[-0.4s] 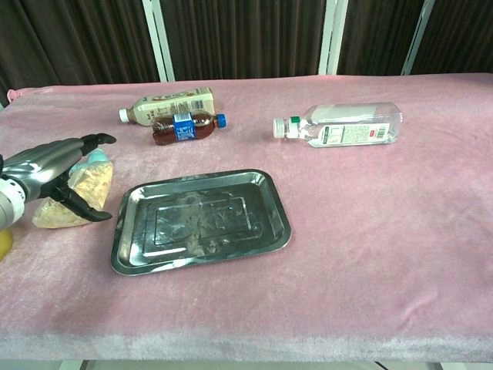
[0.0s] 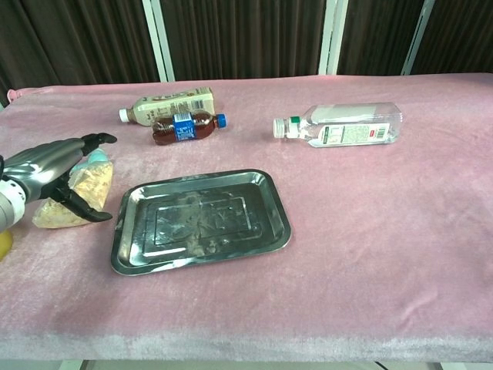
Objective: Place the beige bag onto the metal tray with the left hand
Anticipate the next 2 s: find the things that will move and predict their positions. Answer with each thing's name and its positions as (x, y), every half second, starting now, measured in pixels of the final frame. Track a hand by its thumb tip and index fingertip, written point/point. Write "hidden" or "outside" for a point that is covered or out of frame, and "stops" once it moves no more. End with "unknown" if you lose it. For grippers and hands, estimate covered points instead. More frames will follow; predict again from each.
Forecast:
beige bag: (77, 197) (75, 196) (73, 195) (112, 167) (165, 207)
left robot hand: (112, 217)/(117, 140) (102, 217)/(109, 143) (102, 192)/(107, 170) (137, 154)/(139, 128) (169, 191)/(176, 116)

